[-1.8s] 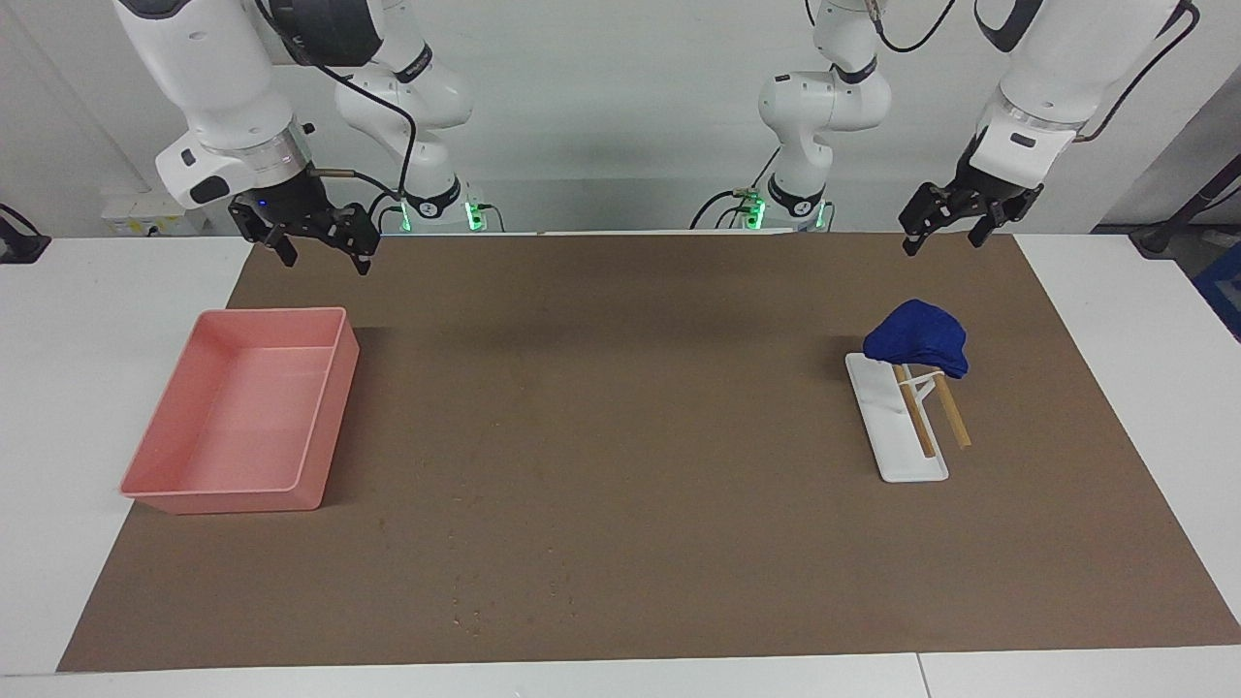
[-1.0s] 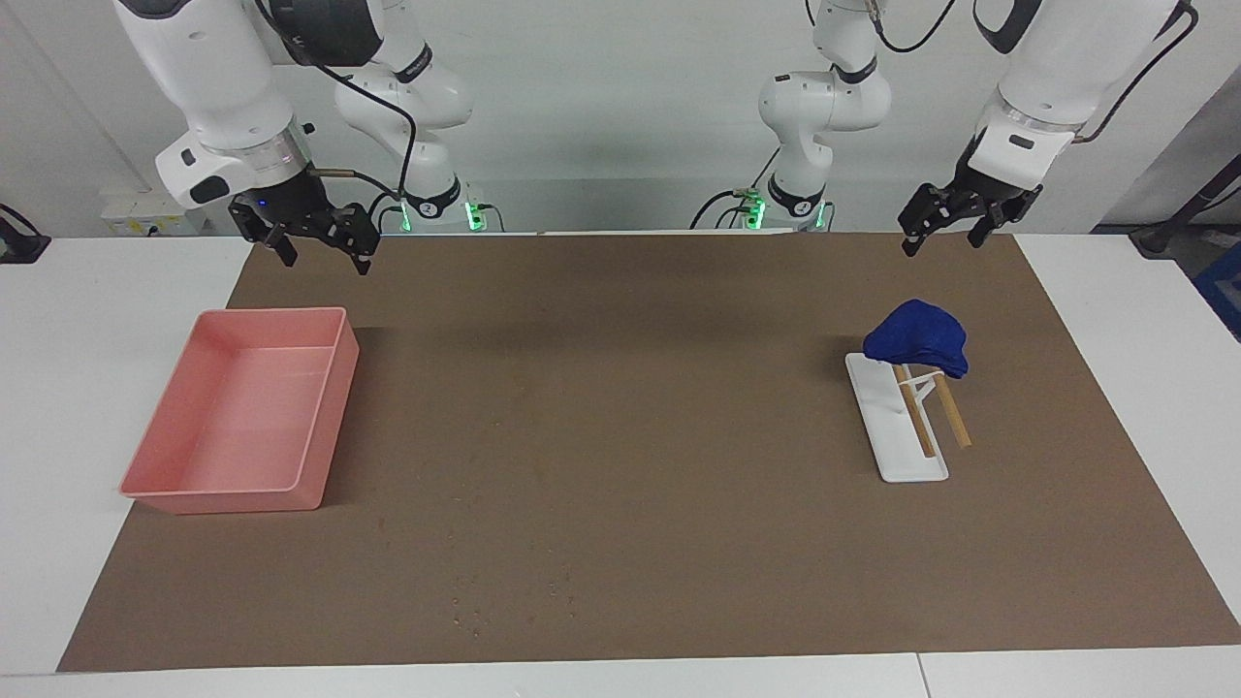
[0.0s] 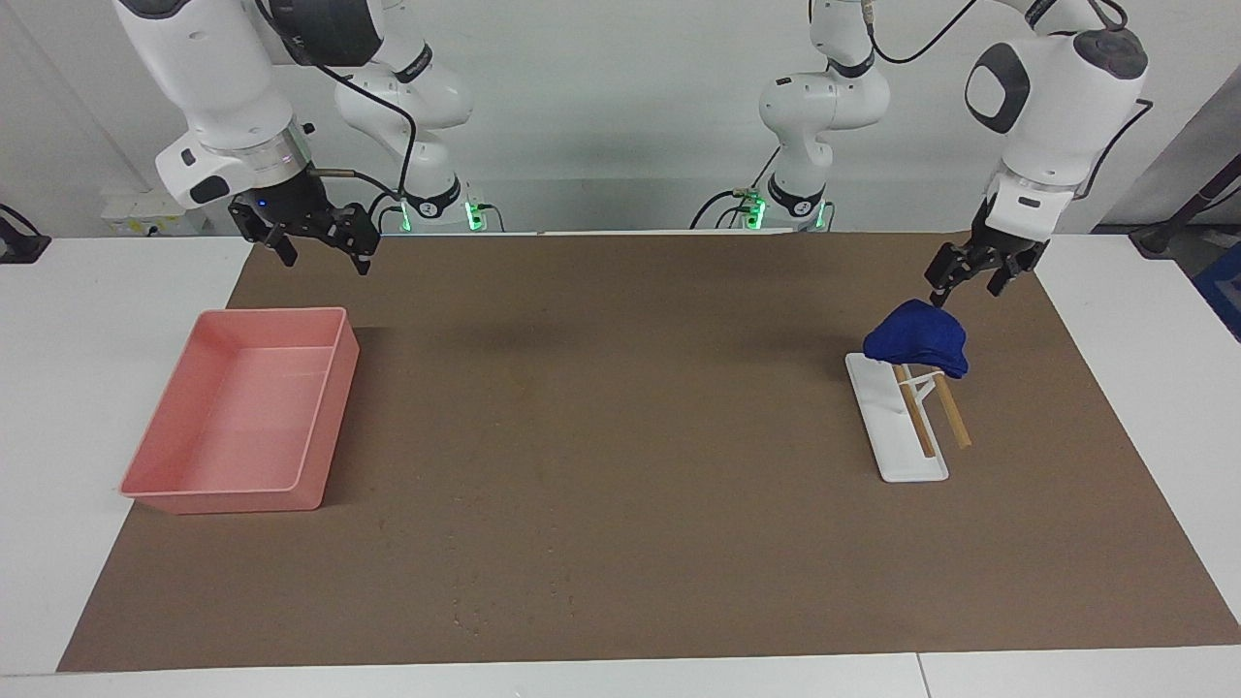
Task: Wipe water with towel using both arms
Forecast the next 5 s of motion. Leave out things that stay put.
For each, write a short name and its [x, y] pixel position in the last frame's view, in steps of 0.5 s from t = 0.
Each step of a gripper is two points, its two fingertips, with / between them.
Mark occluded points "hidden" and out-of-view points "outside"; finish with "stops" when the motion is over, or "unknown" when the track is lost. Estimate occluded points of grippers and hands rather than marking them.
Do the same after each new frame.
blue towel: [917, 337] [917, 337] [917, 337] [917, 324] [931, 306] [816, 284] [691, 265] [601, 260] [572, 246] [559, 243] [551, 242]
robot's left gripper: [940, 311]/[992, 300] [927, 343]/[976, 332] [923, 348]/[961, 339] [929, 333]/[942, 329] [928, 293]/[939, 288] [800, 280]/[808, 273] [716, 270]/[718, 263] [616, 263]/[615, 256] [588, 249]/[586, 243] [574, 242]/[572, 236] [567, 244]/[565, 239]
robot's right gripper: [295, 261]/[363, 269] [295, 261]/[363, 269] [295, 261]/[363, 269] [295, 261]/[363, 269] [295, 261]/[363, 269] [294, 261]/[363, 269] [324, 261]/[385, 274] [444, 250]/[483, 277] [503, 245]/[533, 274] [522, 243]/[552, 270] [545, 255]/[552, 263]

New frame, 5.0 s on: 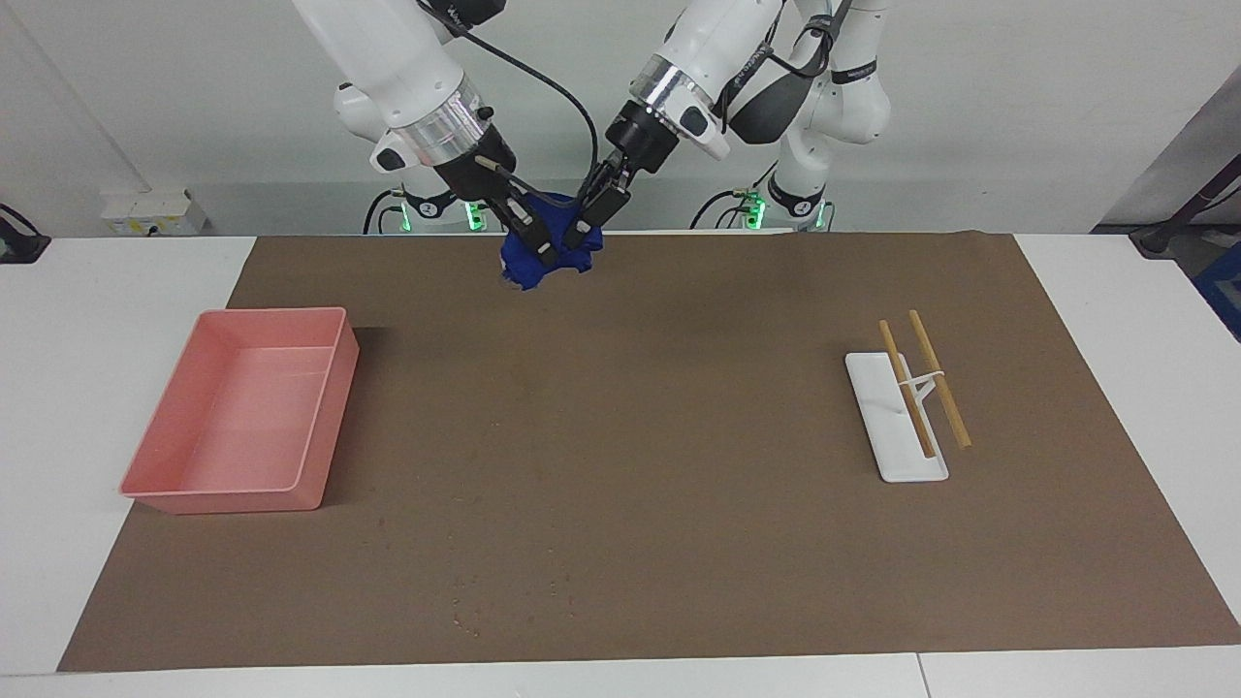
blue towel: [551, 242] [543, 250] [504, 322] [458, 419] [425, 502] [442, 510] [477, 477] [517, 414] [529, 359] [527, 330] [520, 307]
robot's left gripper: [567, 244]/[565, 239] [569, 246]/[566, 238] [597, 264]/[604, 238] [729, 294]/[749, 262] [812, 283]/[848, 256] [849, 253]/[904, 240] [900, 240]/[962, 233] [907, 261]/[970, 254] [908, 274]/[973, 268] [909, 268]/[974, 263] [917, 264]/[982, 258]
robot's right gripper: [545, 256]/[552, 263] [544, 261]/[550, 267] [506, 329]/[509, 336] [437, 469]/[438, 478] [399, 539]/[398, 548] [437, 526]/[437, 535] [486, 468]/[487, 476] [518, 412]/[521, 419] [524, 367]/[527, 373] [521, 335]/[526, 342] [518, 307]/[524, 314]

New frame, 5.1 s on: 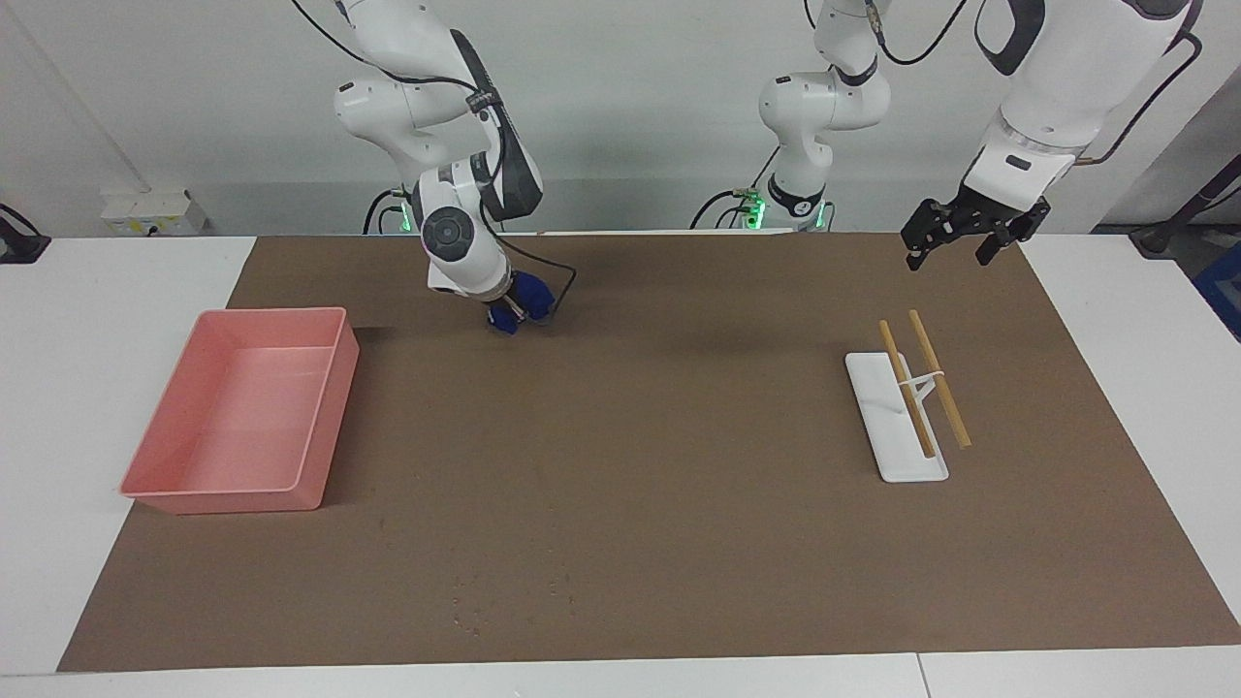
blue towel: [518, 301] [500, 294] [431, 288] [291, 317] [255, 352] [269, 376] stops
robot's right gripper: [513, 304]/[518, 311] [476, 297]/[481, 304] [381, 297]/[386, 303] [257, 321]/[267, 324] [237, 373]/[247, 376] [236, 363]/[269, 373] [210, 328]/[270, 341] [266, 283]/[335, 295] [267, 274]/[340, 285] [251, 261]/[322, 274] [250, 253]/[321, 266]

